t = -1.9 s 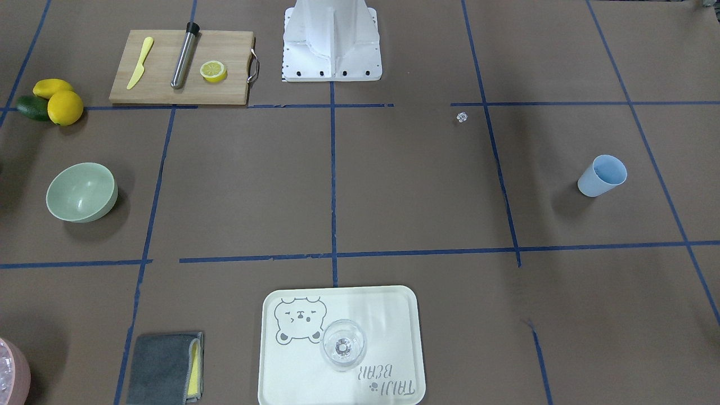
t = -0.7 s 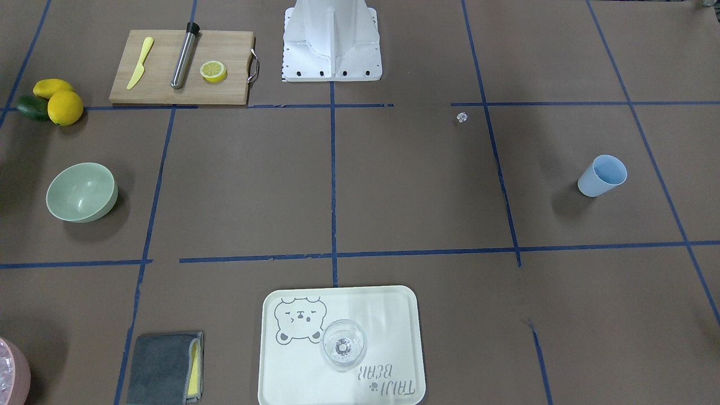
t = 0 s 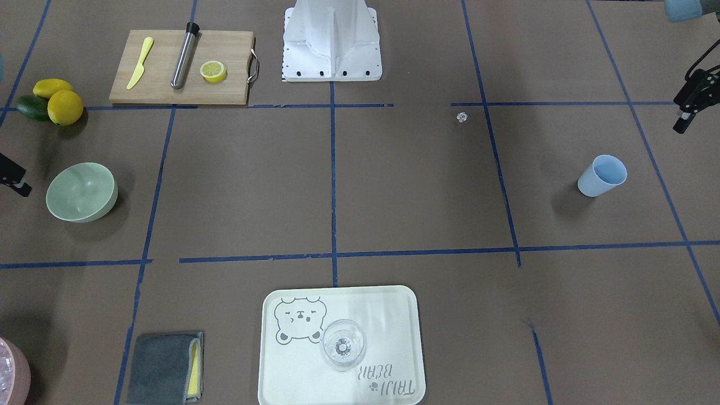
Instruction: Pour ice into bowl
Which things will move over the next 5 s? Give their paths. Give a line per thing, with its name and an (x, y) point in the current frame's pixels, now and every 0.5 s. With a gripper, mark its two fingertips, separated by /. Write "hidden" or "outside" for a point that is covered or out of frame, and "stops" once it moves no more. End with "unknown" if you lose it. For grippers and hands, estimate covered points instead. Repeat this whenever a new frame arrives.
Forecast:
green bowl: (82, 192) (82, 192) (85, 190) (94, 182) (158, 182) (267, 163) (348, 154) (377, 164) (406, 175) stops
robot's left gripper: outside/(680, 132) outside/(674, 133) (719, 138)/(672, 133) (708, 140)/(662, 134) (692, 141)/(647, 136) (652, 132)/(612, 130) (628, 141)/(593, 140) (621, 152)/(586, 153) (620, 168)/(585, 170) (620, 178)/(585, 182) (618, 183)/(583, 187)
robot's right gripper: (24, 193)/outside (73, 191)/(35, 191) (76, 193)/(54, 194) (74, 187)/(72, 188) (125, 189)/(123, 189) (260, 169)/(258, 169) (340, 156)/(338, 156) (375, 176)/(373, 175) (380, 175)/(378, 175) (395, 172)/(378, 170) (414, 167)/(376, 163)

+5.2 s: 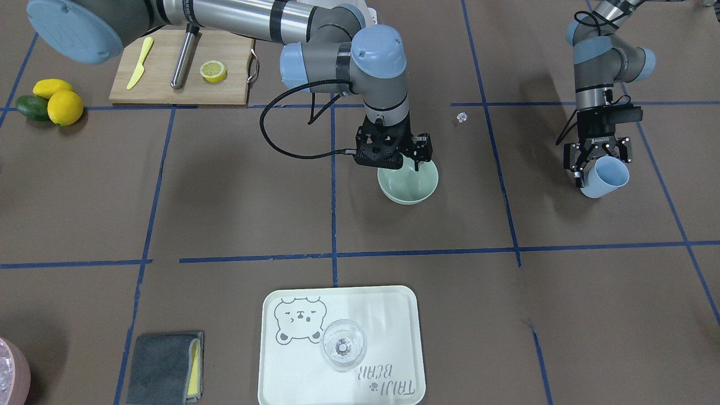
light blue cup: (605, 177) (603, 179) (593, 178) (566, 170) (536, 167) (503, 172) (473, 175) (464, 165) stops
robot's left gripper: (617, 184)/(582, 188) (611, 192)/(580, 196) (607, 191)/(578, 193) (586, 182)/(555, 182) (548, 187)/(515, 186) (524, 197)/(492, 197) (494, 190)/(467, 192) (481, 175)/(463, 181) (473, 171)/(464, 178) (471, 171)/(470, 178) (469, 170)/(472, 178)
robot's right gripper: (415, 168)/(376, 163) (413, 174)/(374, 169) (392, 190)/(352, 183) (326, 195)/(287, 190) (293, 189)/(254, 185) (291, 185)/(252, 181) (293, 184)/(254, 181) (295, 183)/(256, 180) (297, 182)/(258, 179) stops

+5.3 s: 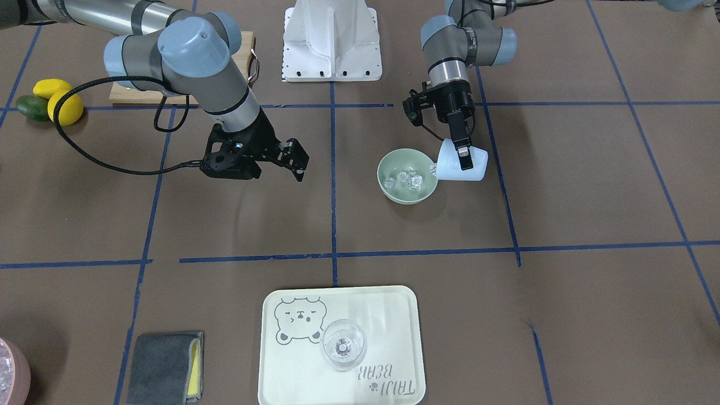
light blue cup: (461, 162) (458, 159) (454, 157) (450, 154) (471, 154) (497, 153) (535, 151) (574, 149) (604, 149) (605, 158) (606, 167)
robot's left gripper: (468, 171)/(472, 178) (467, 171)/(473, 178) (462, 168)/(467, 176) (459, 163)/(460, 172) (467, 165)/(470, 170) (510, 171)/(504, 173) (566, 169)/(542, 169) (602, 167)/(569, 167) (617, 167)/(584, 165) (613, 172)/(583, 171) (613, 182)/(585, 183)
robot's right gripper: (300, 178)/(261, 176) (301, 176)/(262, 175) (301, 175)/(262, 174) (302, 175)/(263, 173) (303, 174)/(264, 173) (306, 173)/(266, 172) (309, 172)/(270, 170) (316, 168)/(277, 167) (333, 160)/(293, 161) (381, 168)/(342, 168) (402, 172)/(364, 172)

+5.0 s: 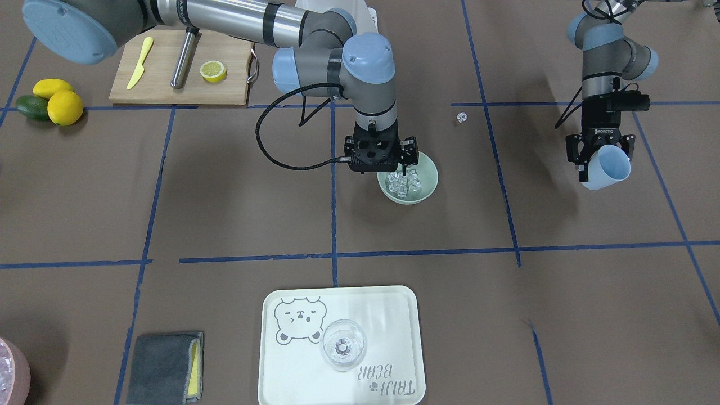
green bowl: (407, 177) (407, 177) (409, 175) (412, 171) (409, 173) (406, 175) (389, 174) (355, 170) (321, 167) (273, 165) (201, 169)
light blue cup: (606, 168) (605, 168) (604, 169) (604, 170) (600, 172) (595, 174) stops
ice cubes: (403, 182) (403, 182) (404, 181) (406, 177) (403, 180) (400, 182) (385, 182) (353, 178) (321, 174) (276, 173) (209, 174)
robot's left gripper: (613, 183)/(585, 183) (612, 184)/(584, 184) (611, 184)/(583, 184) (613, 185)/(585, 185) (609, 186)/(581, 186) (611, 184)/(577, 185) (611, 181)/(572, 181) (612, 177)/(571, 176) (616, 171)/(574, 169) (638, 175)/(592, 169) (682, 196)/(629, 188)
robot's right gripper: (402, 173)/(364, 172) (397, 175)/(361, 174) (386, 176)/(375, 176) (386, 174)/(383, 174) (389, 173)/(387, 173) (386, 177)/(384, 177) (347, 180)/(344, 180) (314, 180)/(312, 180) (300, 177)/(297, 177) (256, 164)/(254, 164) (192, 157)/(189, 157)

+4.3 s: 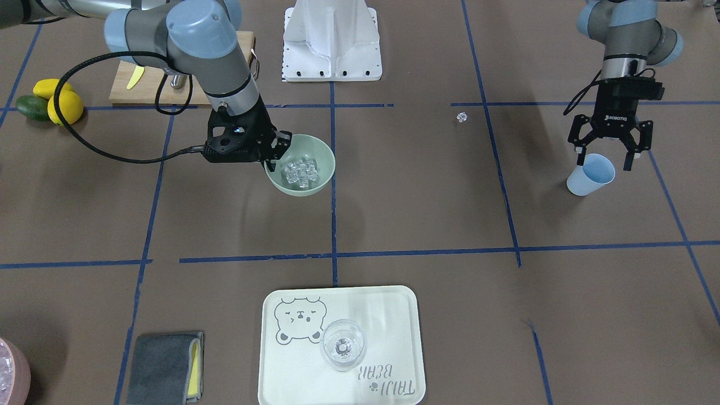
green bowl: (299, 164) (227, 167) (155, 171) (101, 178) (67, 190) (60, 193) stops
ice cubes: (300, 172) (233, 173) (166, 175) (116, 181) (84, 193) (77, 195) stops
robot's left gripper: (625, 171)/(581, 167) (667, 189)/(616, 182) (712, 208)/(655, 199) (710, 208)/(654, 196) (717, 208)/(662, 194) outside/(672, 195) outside/(711, 190) outside outside outside outside
robot's right gripper: (272, 169)/(270, 169) (220, 157)/(218, 157) (136, 166)/(133, 166) (57, 190)/(55, 190) (39, 191)/(32, 192) (32, 182)/outside outside outside outside outside outside

